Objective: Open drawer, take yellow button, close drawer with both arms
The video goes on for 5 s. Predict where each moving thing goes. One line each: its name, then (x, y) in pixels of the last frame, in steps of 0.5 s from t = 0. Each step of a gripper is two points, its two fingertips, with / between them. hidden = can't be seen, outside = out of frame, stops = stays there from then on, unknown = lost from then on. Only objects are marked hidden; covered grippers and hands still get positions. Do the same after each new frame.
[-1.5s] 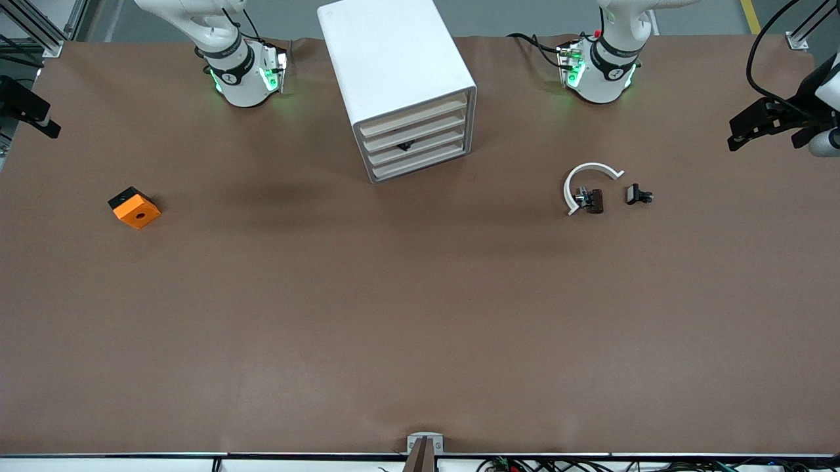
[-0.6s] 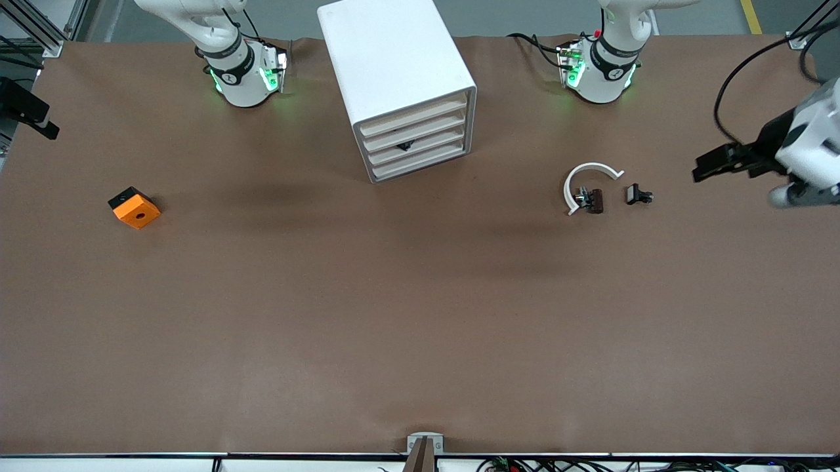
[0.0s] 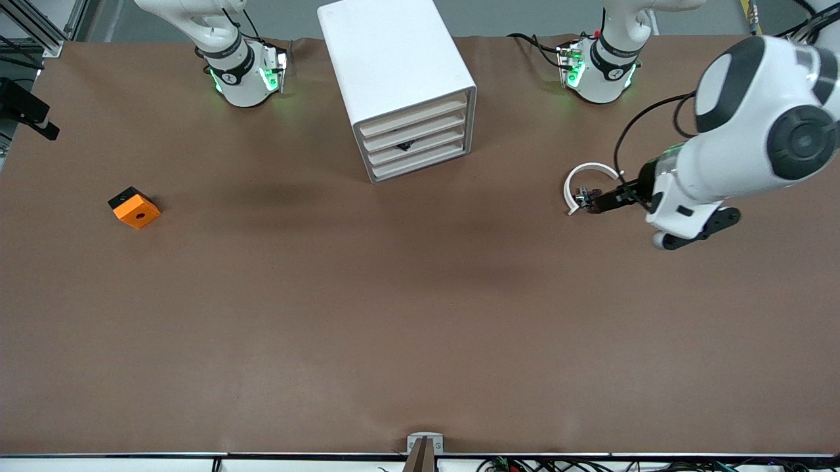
robot's left gripper: (600, 202)/(642, 184) (525, 204)/(559, 179) (489, 200)/(510, 165) (460, 189)/(466, 153) (443, 184)/(445, 152) (430, 164)/(431, 133) (419, 145)/(417, 120) (420, 136)/(417, 116) (420, 121)/(420, 114) (421, 120)/(420, 116) (434, 147)/(433, 143)

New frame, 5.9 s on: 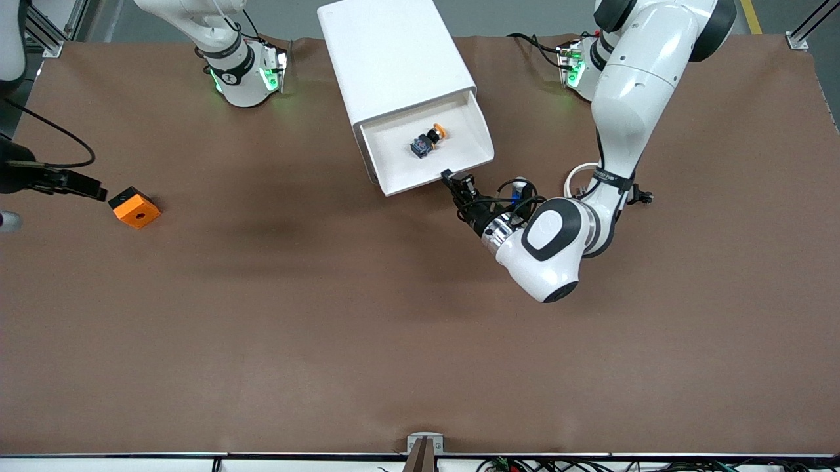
yellow button with black body: (427, 142) (427, 142) (427, 142) (427, 142) (427, 142) (427, 142) (427, 142) (423, 144) (405, 153) (326, 191) (239, 235)
robot's left gripper: (444, 177)/(443, 172) (462, 212)/(458, 188) (504, 252)/(506, 213) (536, 267)/(546, 226) (555, 270)/(572, 231) (567, 270)/(593, 236) (565, 275)/(595, 243) (535, 274)/(567, 245) (486, 257)/(521, 235) (454, 230)/(490, 216) (443, 200)/(480, 189)
robot's right gripper: (56, 188)/(103, 195) (178, 172)/(219, 192) (293, 138)/(326, 167) (364, 131)/(395, 157) (391, 138)/(419, 164) (401, 143)/(430, 166) (414, 152)/(428, 163) (419, 148)/(432, 158) (392, 165)/(407, 174) (316, 208)/(333, 216) (224, 252)/(241, 258)

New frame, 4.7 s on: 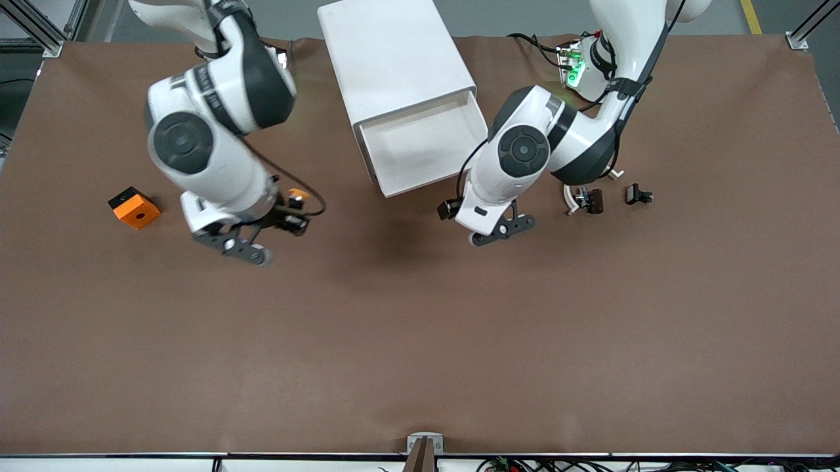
white drawer: (427, 143) (425, 140) (417, 126) (414, 114) stops
yellow button with black body: (293, 207) (211, 247) (168, 262) (169, 272) (172, 278) stops
robot's left gripper: (449, 214)/(485, 201) (438, 190)/(475, 180) (423, 160)/(459, 153) (414, 138)/(450, 131) (410, 129)/(446, 122) (410, 131)/(445, 124) (453, 196)/(490, 183) (528, 252)/(568, 234) (611, 267)/(656, 252) (664, 234)/(716, 223) (701, 183)/(755, 175)
robot's right gripper: (278, 225)/(295, 231) (198, 264)/(215, 269) (157, 276)/(172, 279) (155, 285)/(170, 288) (159, 292)/(174, 294) (151, 292)/(178, 297) (122, 283)/(159, 288) (107, 241)/(150, 246) (60, 206)/(109, 212) (39, 198)/(82, 206) (33, 167)/(89, 171)

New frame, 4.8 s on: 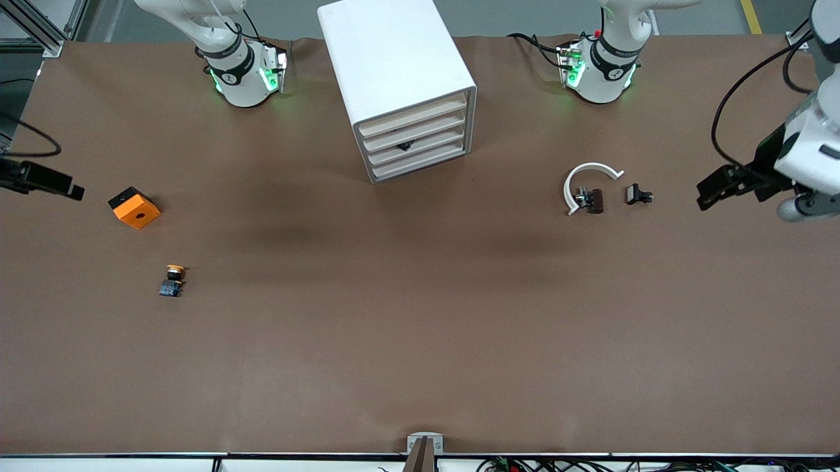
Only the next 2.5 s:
robot's left gripper: (701, 206)/(754, 198) (697, 165)/(751, 158) (697, 147)/(752, 144) stops
robot's right gripper: (32, 188)/(81, 194) (21, 155)/(78, 160) (23, 148)/(78, 153) (34, 133)/(88, 137) stops

